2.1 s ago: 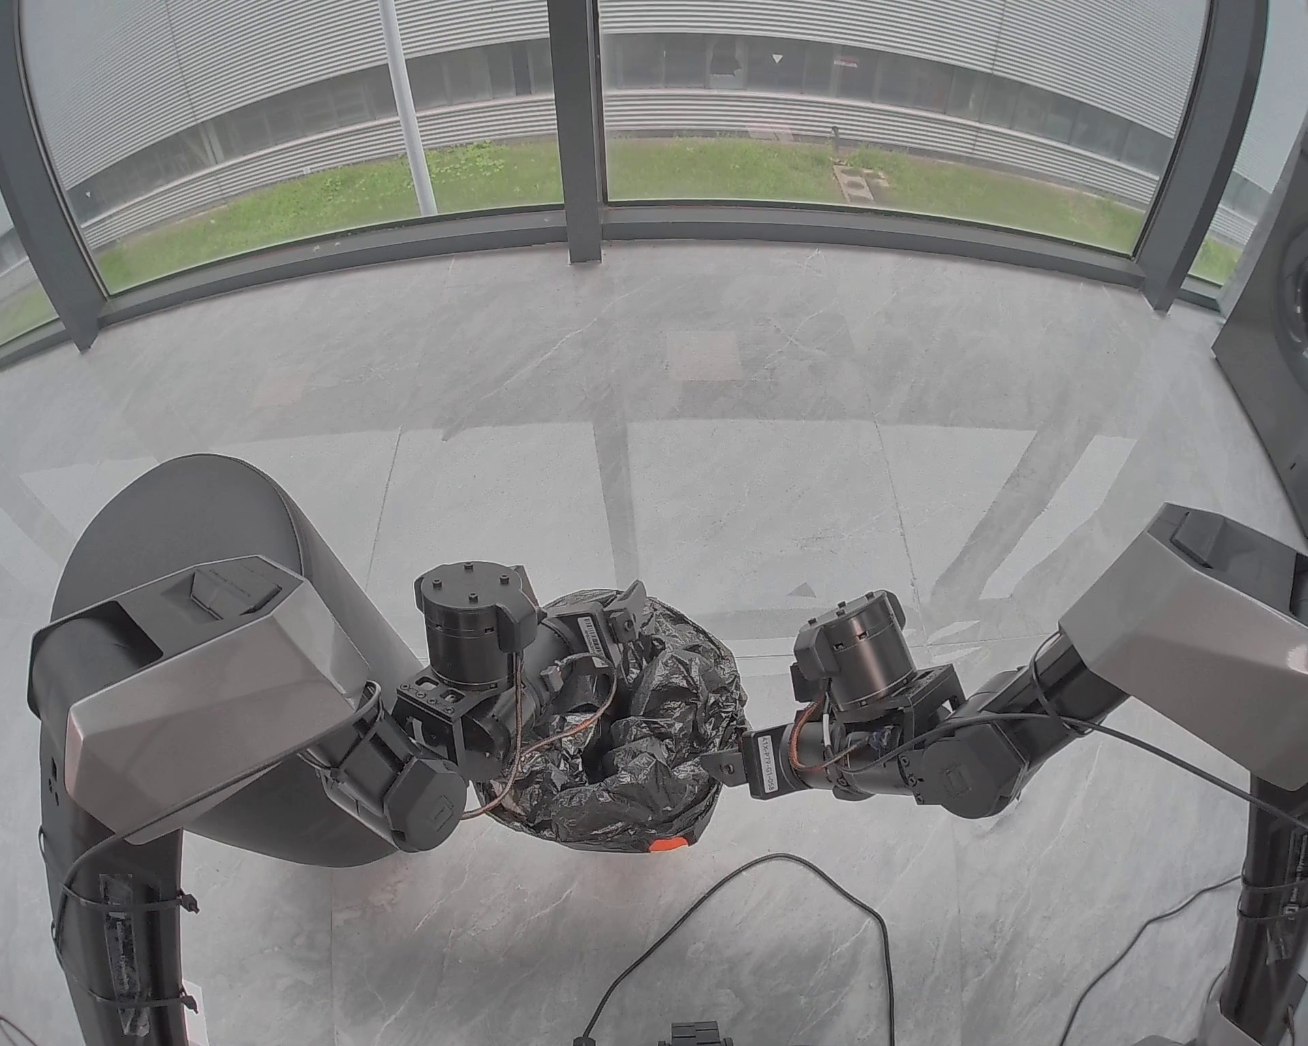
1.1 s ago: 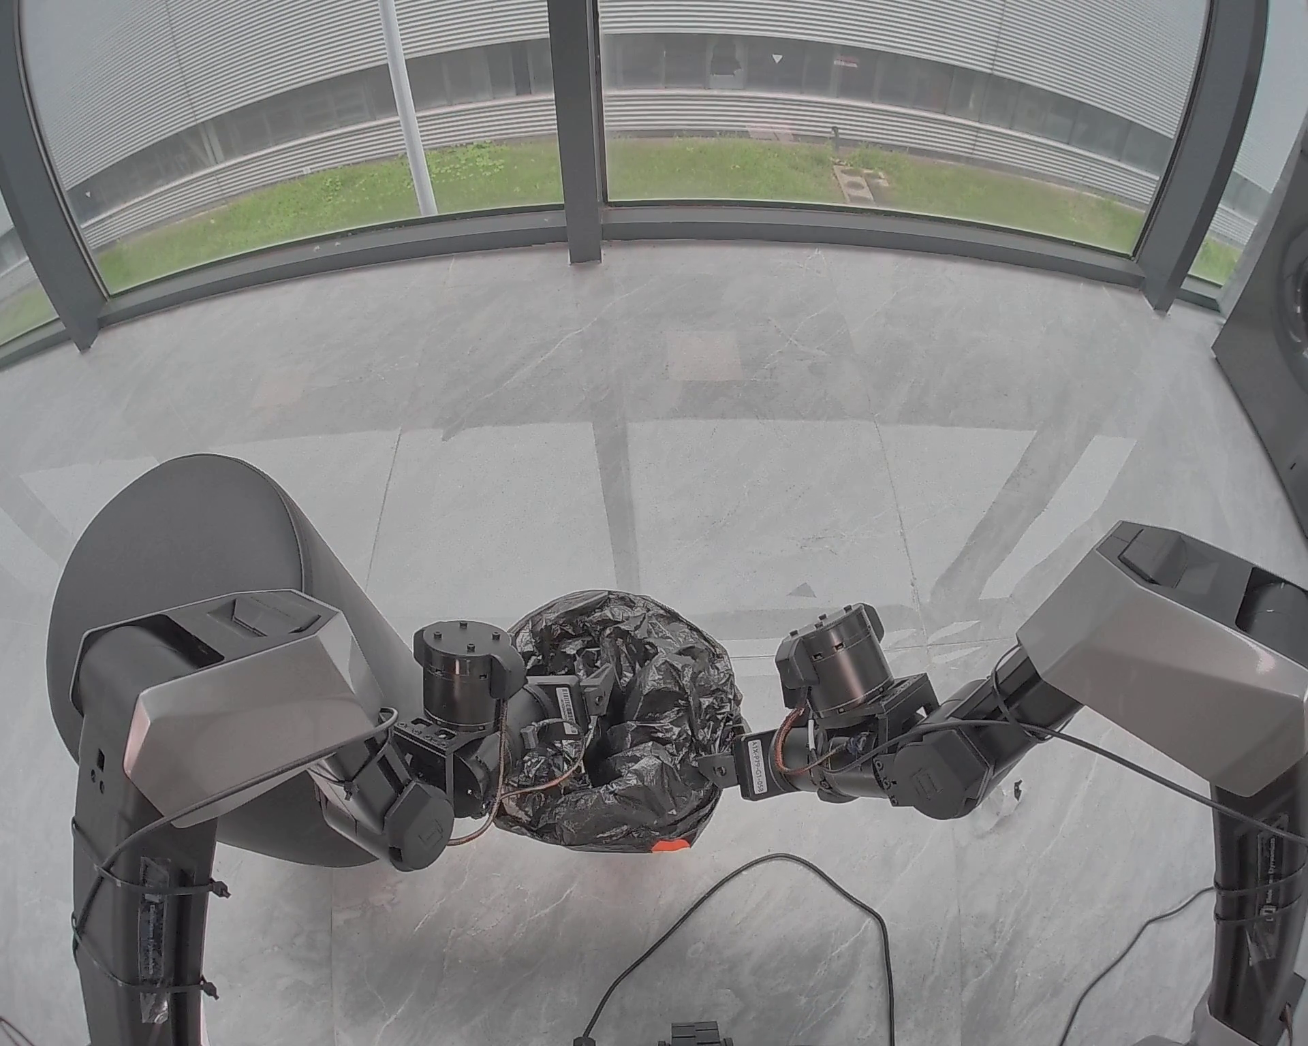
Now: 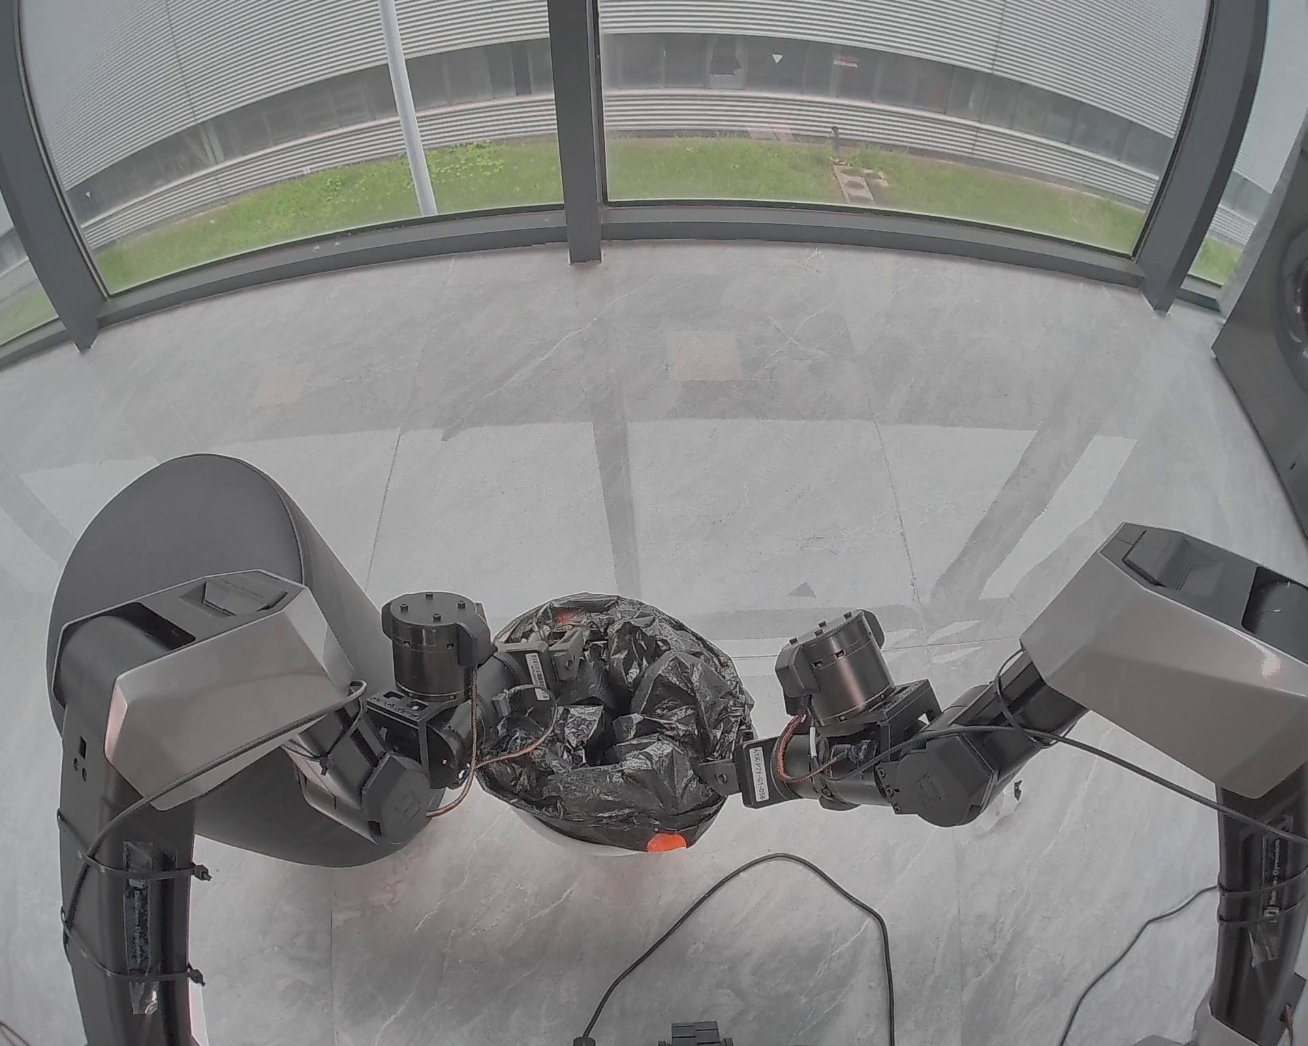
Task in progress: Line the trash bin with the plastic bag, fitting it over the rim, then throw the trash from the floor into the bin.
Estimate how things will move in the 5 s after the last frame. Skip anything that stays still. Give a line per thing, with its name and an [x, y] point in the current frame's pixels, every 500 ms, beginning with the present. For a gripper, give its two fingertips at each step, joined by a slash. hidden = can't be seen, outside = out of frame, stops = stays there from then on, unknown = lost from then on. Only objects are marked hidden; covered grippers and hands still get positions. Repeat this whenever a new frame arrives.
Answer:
robot's left gripper: [488, 640]/[579, 632] [479, 721]/[572, 720] [469, 705]/[564, 702] [439, 788]/[540, 788] [472, 869]/[562, 835] [485, 861]/[572, 825] [483, 851]/[567, 814] [482, 836]/[565, 794] [524, 821]/[583, 746] [540, 801]/[596, 725] [543, 810]/[599, 737]
robot's right gripper: [707, 761]/[801, 741] [715, 776]/[810, 754] [710, 763]/[808, 740] [713, 737]/[813, 717] [717, 725]/[817, 709] [718, 724]/[818, 709] [714, 727]/[815, 712] [712, 729]/[812, 714] [715, 728]/[816, 713] stops

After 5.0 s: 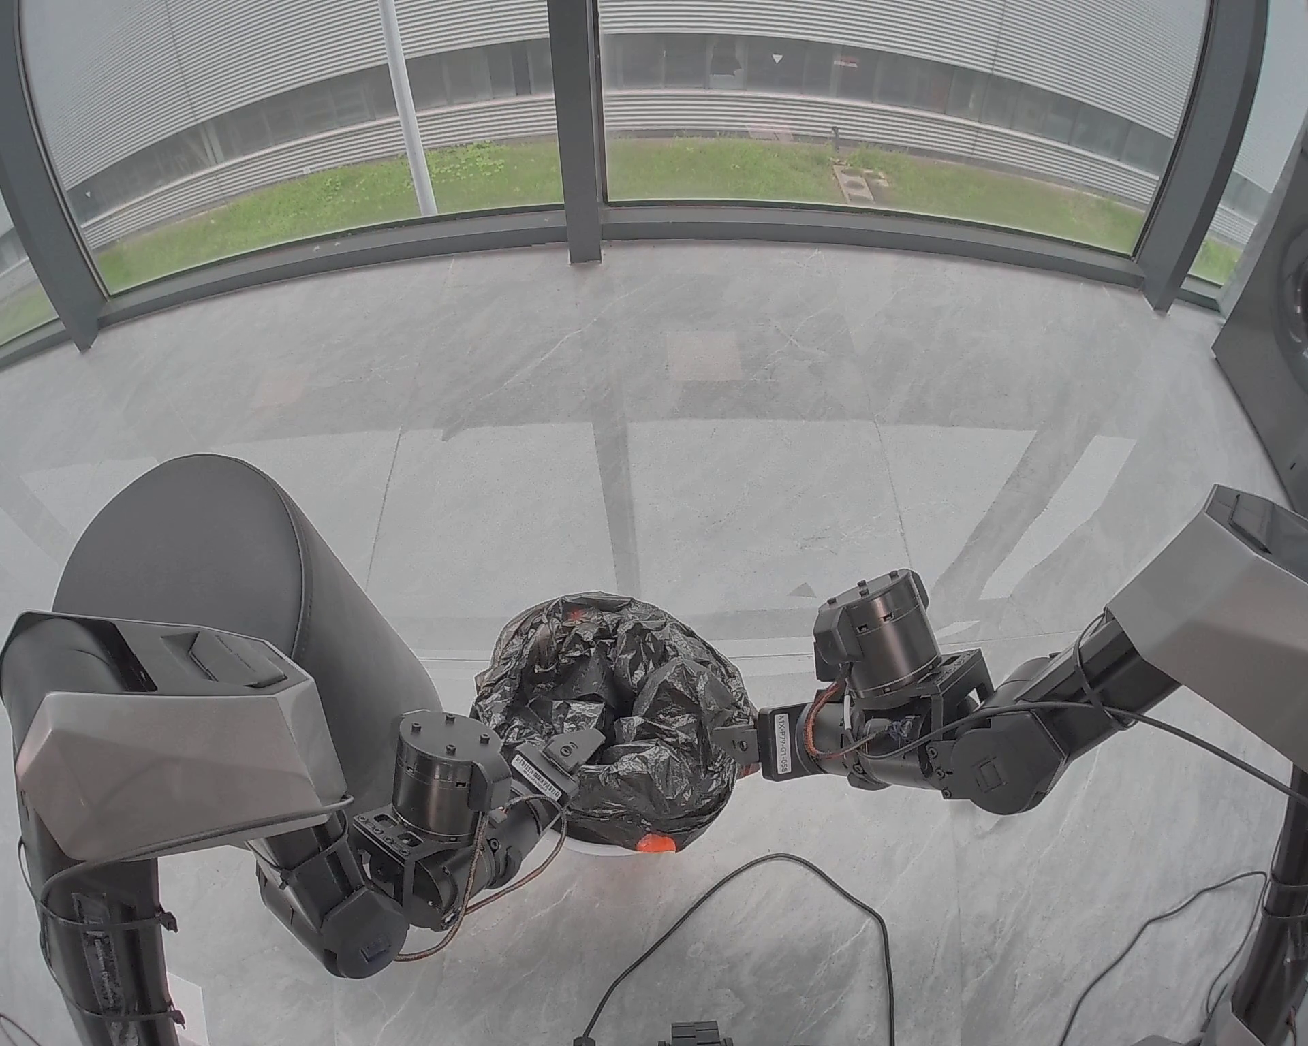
robot's left gripper: [543, 810]/[599, 737] [530, 804]/[602, 746] [547, 797]/[644, 843] [539, 803]/[637, 842] [547, 796]/[643, 830] [589, 805]/[594, 807] [524, 829]/[529, 831] [520, 812]/[524, 811] [578, 809]/[581, 805] [542, 837]/[593, 760] [538, 840]/[596, 754]
robot's right gripper: [721, 726]/[822, 711] [721, 725]/[822, 711] [720, 725]/[822, 710] [726, 725]/[829, 711] [726, 727]/[829, 713] [727, 726]/[831, 714] [716, 733]/[820, 719] [683, 755]/[791, 735] [663, 768]/[773, 745] [665, 764]/[775, 741] [673, 751]/[783, 730]

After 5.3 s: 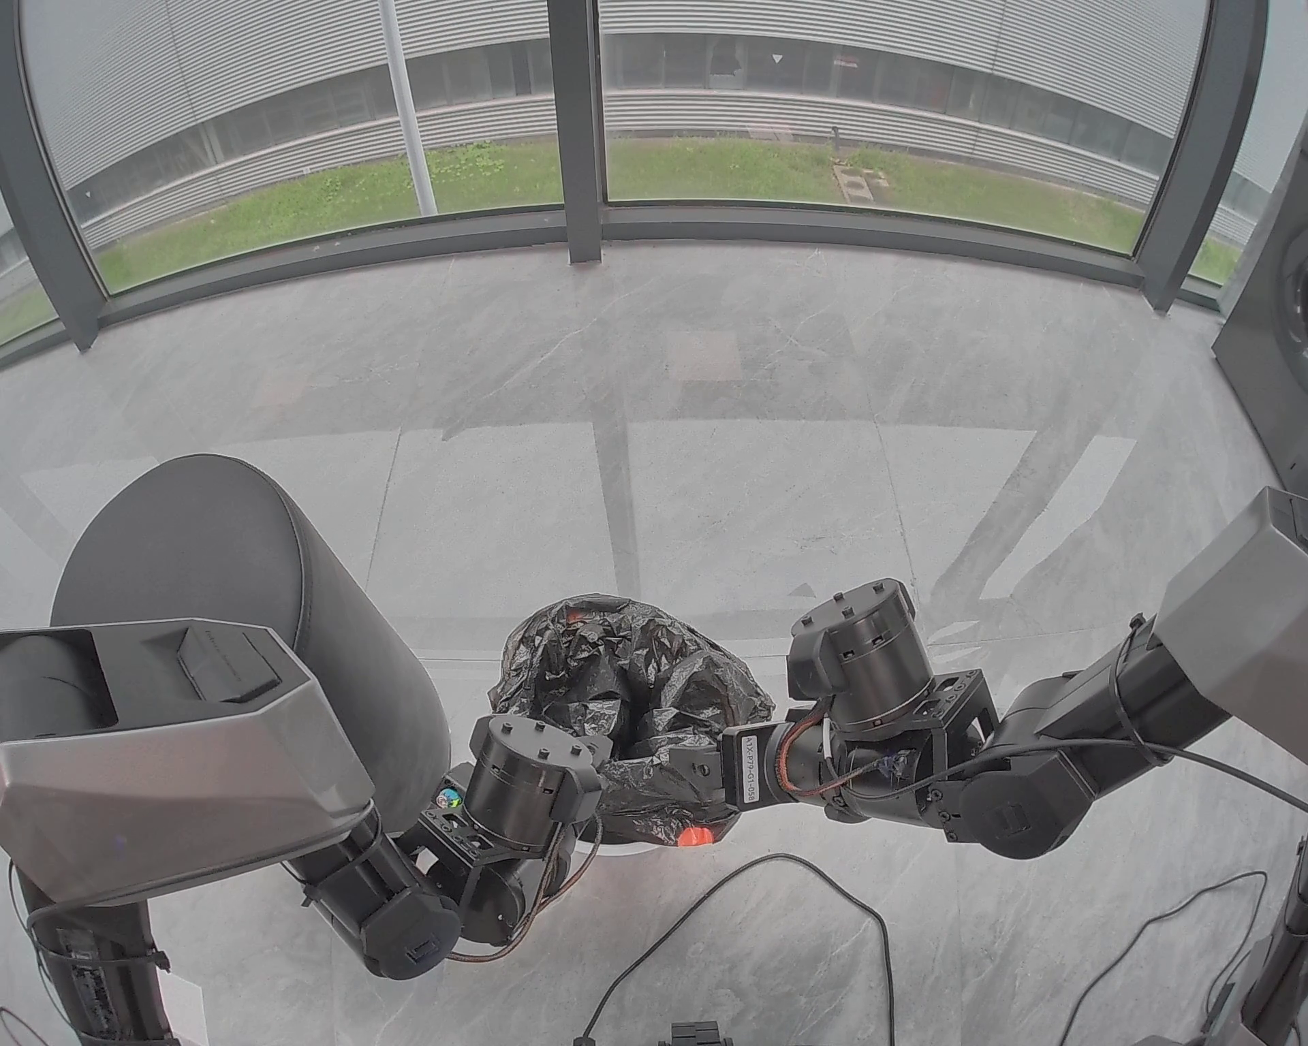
black plastic bag: [627, 719] [628, 719] [629, 719] [630, 719] [611, 719] [597, 720] [599, 727] [605, 730] stops
robot's left gripper: [554, 831]/[607, 744] [562, 820]/[612, 736] [560, 818]/[613, 737] [577, 785]/[583, 775] [551, 762]/[554, 759] [500, 781]/[503, 778] [490, 813]/[493, 811] [496, 826]/[499, 823] [499, 828]/[502, 826] [494, 821]/[498, 818] [496, 817]/[500, 815]
robot's right gripper: [677, 744]/[787, 729] [678, 743]/[788, 728] [680, 749]/[790, 733] [683, 753]/[793, 737] [682, 752]/[792, 735] [679, 751]/[790, 734] [686, 753]/[796, 735] [688, 753]/[799, 735] [689, 753]/[799, 735] [704, 837]/[805, 778] [696, 859]/[766, 767]

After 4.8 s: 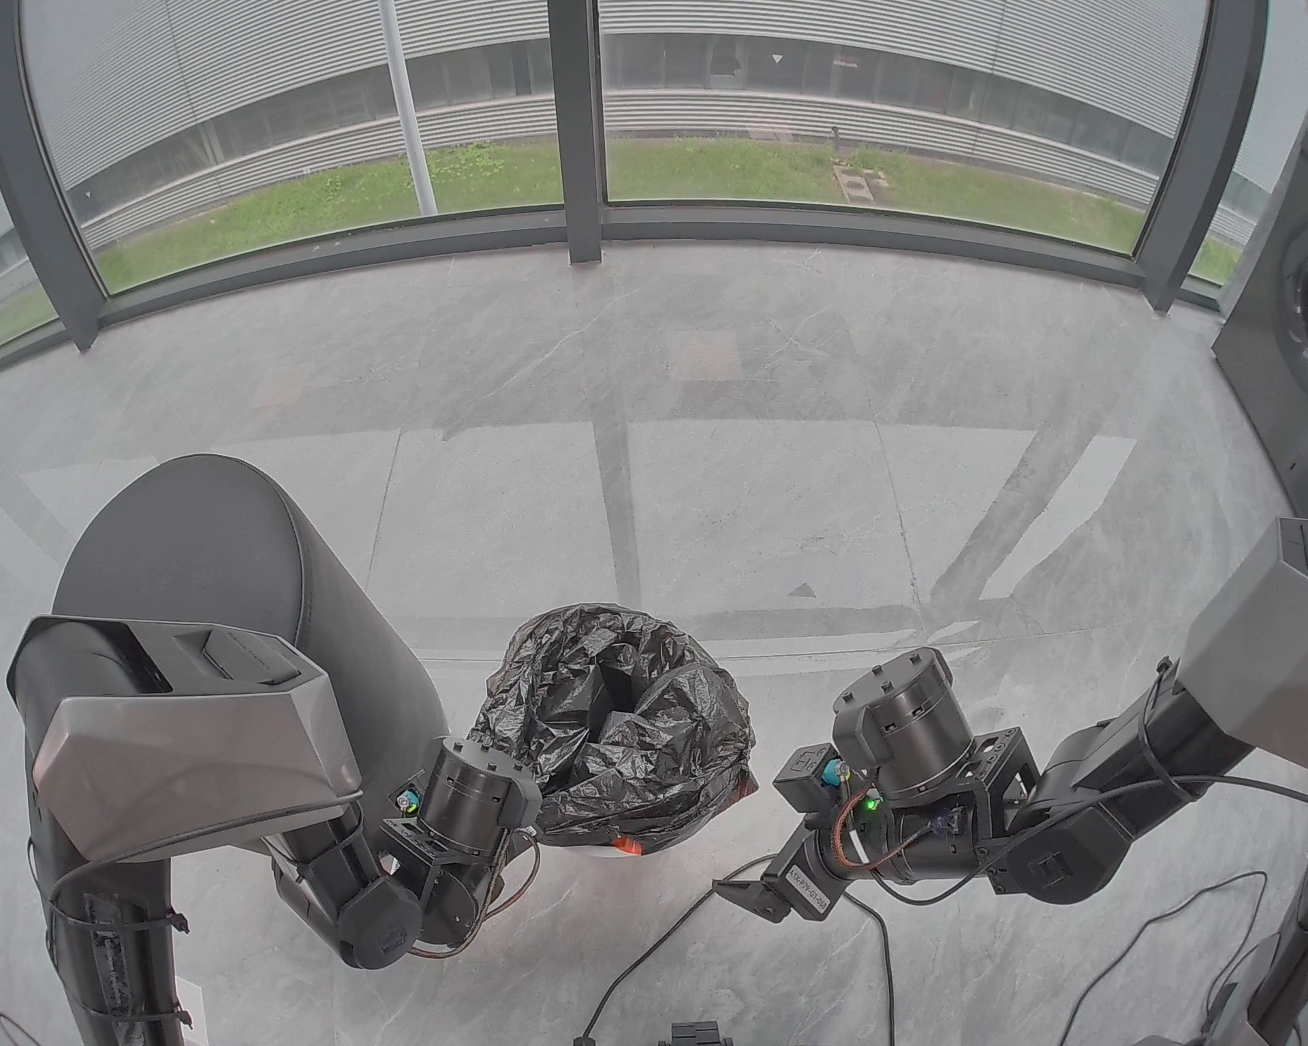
robot's left gripper: [496, 817]/[500, 815] [495, 812]/[498, 810] [487, 827]/[490, 824] [504, 853]/[508, 850] stops
robot's right gripper: [719, 875]/[792, 781] [676, 838]/[745, 754] [680, 850]/[747, 770] [670, 841]/[739, 762] [667, 825]/[743, 754] [664, 805]/[743, 742] [676, 820]/[755, 757] [685, 823]/[765, 759] [687, 797]/[769, 737] [692, 825]/[770, 764] [688, 831]/[765, 771]

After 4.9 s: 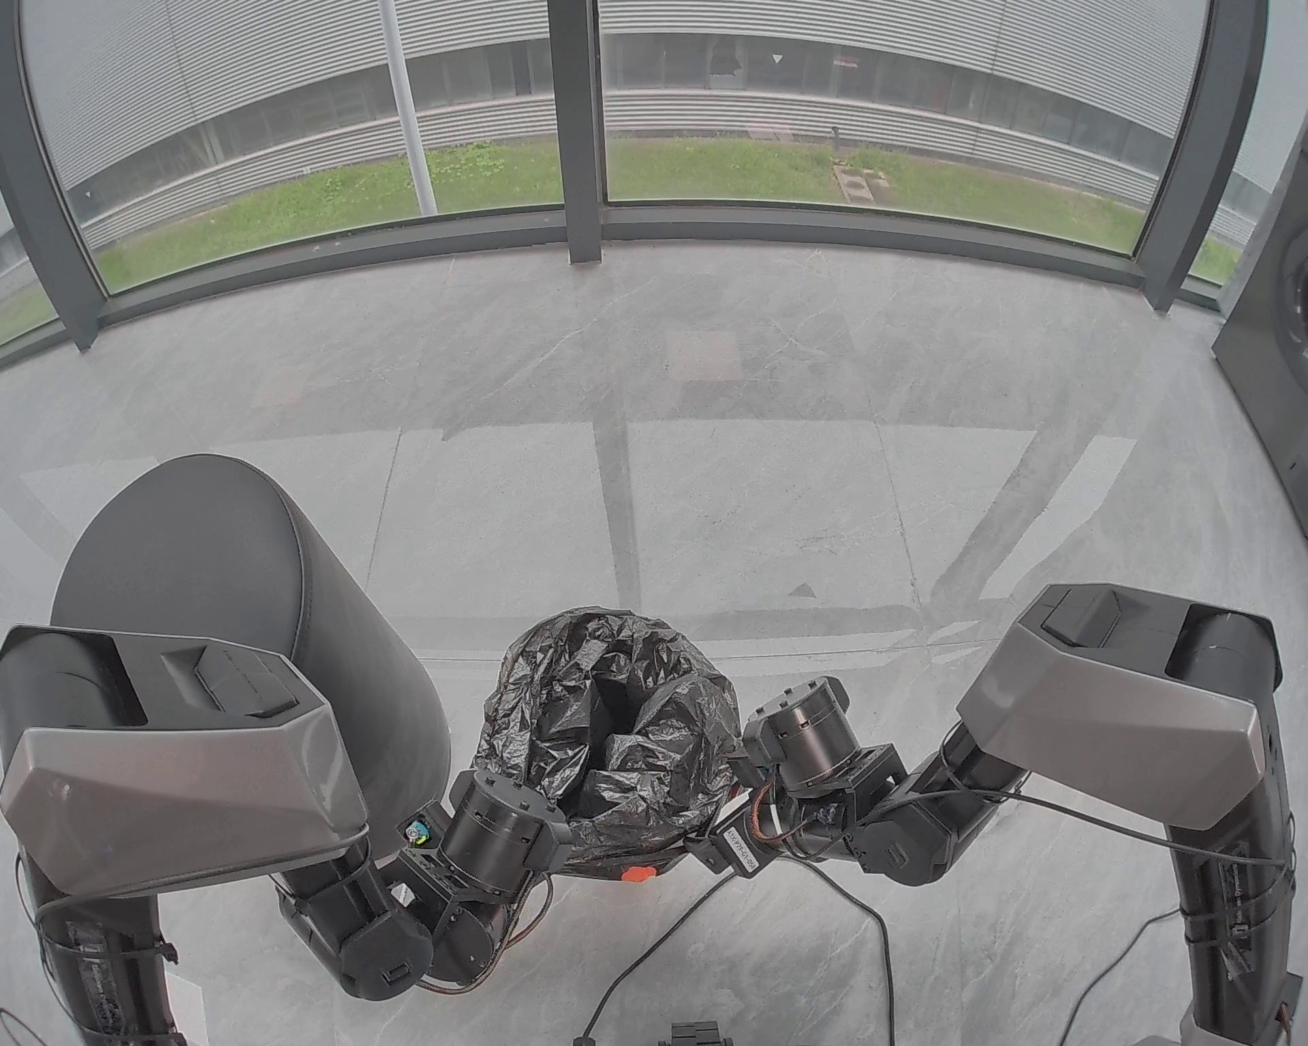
robot's left gripper: [506, 849]/[509, 846] [511, 838]/[515, 836] [509, 839]/[515, 835] [457, 868]/[537, 813] [437, 872]/[518, 821] [412, 870]/[498, 828] [420, 856]/[504, 814] [409, 855]/[496, 813] [394, 848]/[480, 804] [404, 828]/[486, 781] [392, 838]/[473, 790]
robot's right gripper: [690, 832]/[768, 771] [685, 832]/[762, 772] [698, 827]/[780, 766] [700, 817]/[785, 754] [703, 811]/[789, 747] [706, 802]/[795, 739] [709, 800]/[798, 737] [708, 797]/[798, 735] [710, 786]/[803, 725] [720, 785]/[814, 723] [726, 780]/[820, 717]

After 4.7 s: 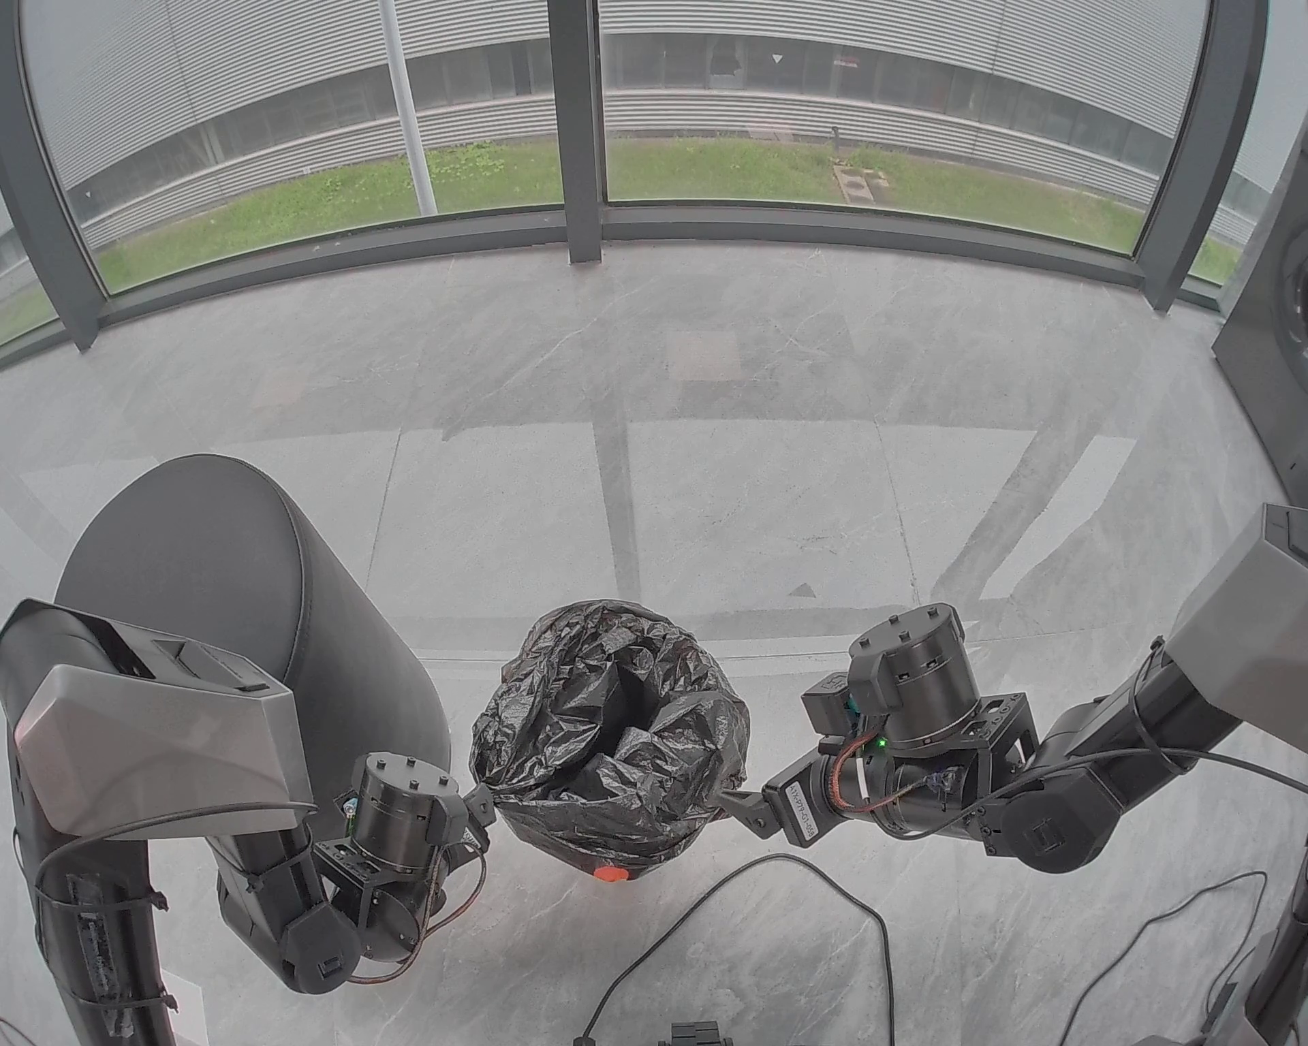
robot's left gripper: [402, 836]/[484, 790] [395, 828]/[475, 779] [432, 735]/[506, 674] [457, 709]/[532, 655] [451, 702]/[524, 653] [435, 700]/[505, 651] [437, 695]/[508, 645] [467, 680]/[540, 631] [475, 693]/[551, 648] [480, 684]/[559, 644] [501, 672]/[586, 642]
robot's right gripper: [724, 784]/[819, 721] [726, 778]/[821, 715] [733, 761]/[831, 704] [758, 754]/[858, 701] [756, 758]/[856, 704] [759, 768]/[859, 713] [759, 770]/[858, 715] [757, 773]/[857, 717] [759, 780]/[858, 724] stops

